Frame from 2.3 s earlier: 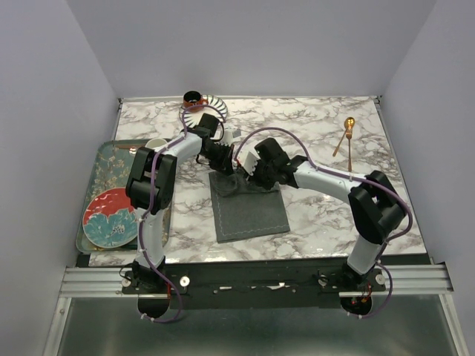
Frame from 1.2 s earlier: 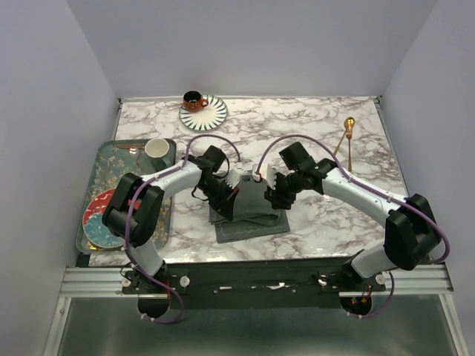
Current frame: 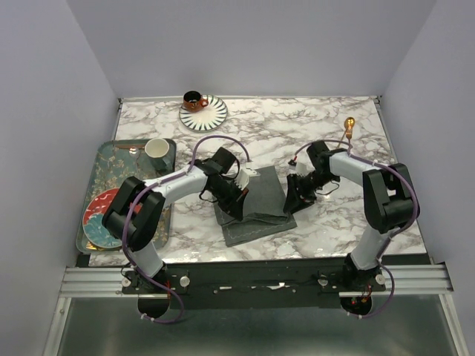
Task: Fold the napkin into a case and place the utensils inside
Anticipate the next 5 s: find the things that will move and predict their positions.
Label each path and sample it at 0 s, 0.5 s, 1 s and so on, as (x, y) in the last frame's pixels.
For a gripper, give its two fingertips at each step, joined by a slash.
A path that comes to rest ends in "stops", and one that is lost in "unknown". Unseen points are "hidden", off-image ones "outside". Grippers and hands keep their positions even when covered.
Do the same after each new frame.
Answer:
robot's left gripper: (243, 219)/(243, 219) (242, 221)/(242, 221) (241, 225)/(241, 227) (243, 226)/(243, 226) (248, 230)/(248, 230) (250, 234)/(250, 234) (252, 237)/(252, 237) (241, 219)/(245, 227) (235, 210)/(238, 215) (233, 211)/(235, 213) (239, 196)/(242, 198)
robot's right gripper: (284, 211)/(290, 212) (284, 213)/(289, 215) (287, 213)/(287, 213) (288, 211)/(288, 211) (293, 211)/(293, 211) (294, 214)/(294, 214) (296, 214)/(296, 214) (294, 212)/(302, 212) (296, 218)/(298, 218) (292, 202)/(292, 202) (292, 182)/(292, 182)

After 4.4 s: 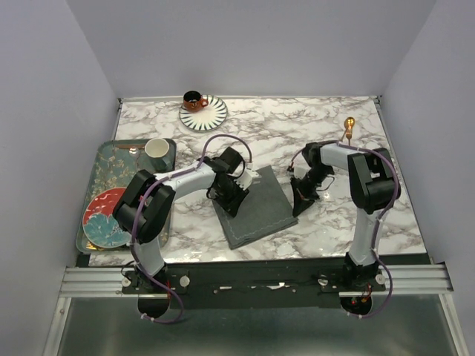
dark grey cloth napkin: (255, 208) (252, 204) (250, 200) stops
robot's left gripper: (233, 213)/(235, 215) (239, 198)/(242, 200) (233, 208)/(237, 211) (247, 217)/(252, 227) (247, 221)/(251, 231) (248, 226)/(248, 226) (249, 225)/(251, 232) (249, 229)/(249, 229) (247, 226)/(247, 226) (245, 227)/(246, 231) (243, 224)/(245, 229)
robot's right gripper: (295, 215)/(295, 215) (291, 178)/(291, 178) (290, 181)/(290, 181) (291, 197)/(291, 197) (292, 197)/(292, 197) (292, 197)/(292, 197) (292, 197)/(292, 197) (292, 197)/(292, 197) (292, 193)/(292, 193) (292, 200)/(292, 200) (290, 194)/(290, 194)

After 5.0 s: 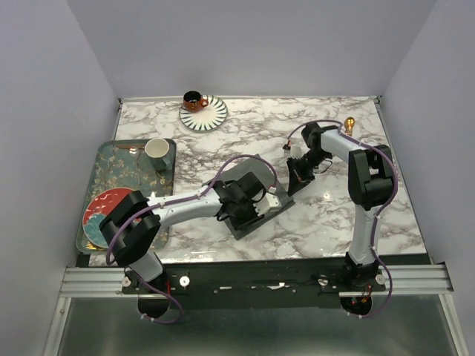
dark grey cloth napkin: (249, 197) (249, 197) (259, 195) stops
robot's left gripper: (243, 224)/(245, 229) (237, 214)/(241, 220) (266, 217)/(268, 221) (260, 149)/(274, 170) (254, 180)/(266, 187) (250, 200)/(258, 196) (243, 202)/(250, 196) (252, 163)/(260, 160) (268, 150)/(277, 143) (264, 157)/(271, 148) (248, 150)/(253, 152)
robot's right gripper: (290, 194)/(290, 194) (287, 193)/(295, 193) (302, 159)/(315, 159) (310, 123)/(326, 115) (276, 160)/(282, 161) (262, 187)/(269, 196) (263, 195)/(273, 204) (268, 165)/(274, 170) (274, 161)/(280, 173) (278, 165)/(284, 178) (283, 163)/(288, 171)

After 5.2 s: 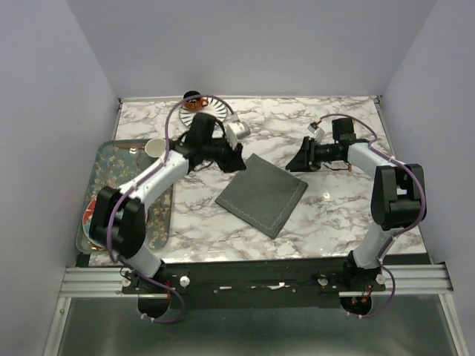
robot's left gripper: (244, 165)/(246, 168) (258, 230)/(258, 234) (271, 226)/(270, 233) (273, 230)/(272, 238) (273, 234)/(273, 234) (269, 208)/(269, 208) (269, 227)/(268, 234) (273, 232)/(271, 240) (271, 236)/(271, 236) (273, 189)/(273, 189) (259, 161)/(259, 161)
robot's right gripper: (287, 167)/(291, 170) (294, 180)/(299, 182) (295, 182)/(299, 183) (295, 182)/(299, 183) (295, 182)/(299, 183) (296, 182)/(300, 184) (296, 182)/(301, 183) (297, 183)/(301, 184) (297, 183)/(301, 184) (296, 183)/(302, 185) (294, 174)/(305, 175)

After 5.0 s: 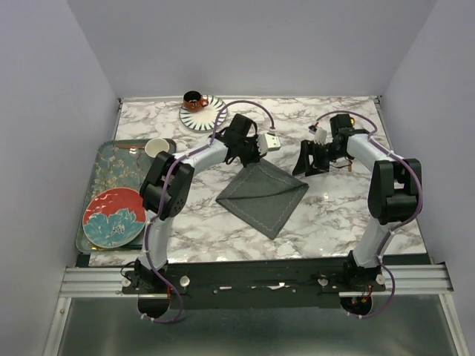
robot's left gripper: (259, 161)/(259, 161) (253, 151)/(257, 160) (228, 161)/(235, 168) (237, 164)/(243, 170) (240, 168)/(246, 172) (231, 168)/(238, 172) (226, 171)/(233, 174) stops
robot's right gripper: (294, 173)/(305, 175) (295, 177)/(304, 179) (295, 198)/(301, 200) (295, 184)/(299, 185) (277, 169)/(280, 168) (265, 168)/(269, 167) (262, 173)/(266, 172) (261, 172)/(267, 170) (262, 172)/(264, 171) (262, 172)/(262, 172) (262, 165)/(262, 165)

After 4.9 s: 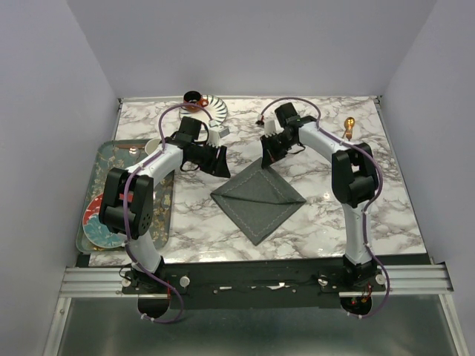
robot's left gripper: (223, 172)/(230, 175) (230, 174)/(234, 176) (241, 175)/(243, 175) (245, 180)/(246, 180) (244, 193)/(244, 193) (245, 193)/(245, 193) (245, 193)/(245, 193) (244, 193)/(244, 193) stops
robot's right gripper: (262, 167)/(262, 167) (264, 163)/(264, 163) (263, 160)/(263, 160) (263, 161)/(263, 161) (263, 161)/(263, 161) (255, 163)/(264, 159) (245, 195)/(251, 197) (254, 197)/(260, 201) (270, 197)/(274, 204) (278, 195)/(281, 201) (279, 195)/(281, 200)

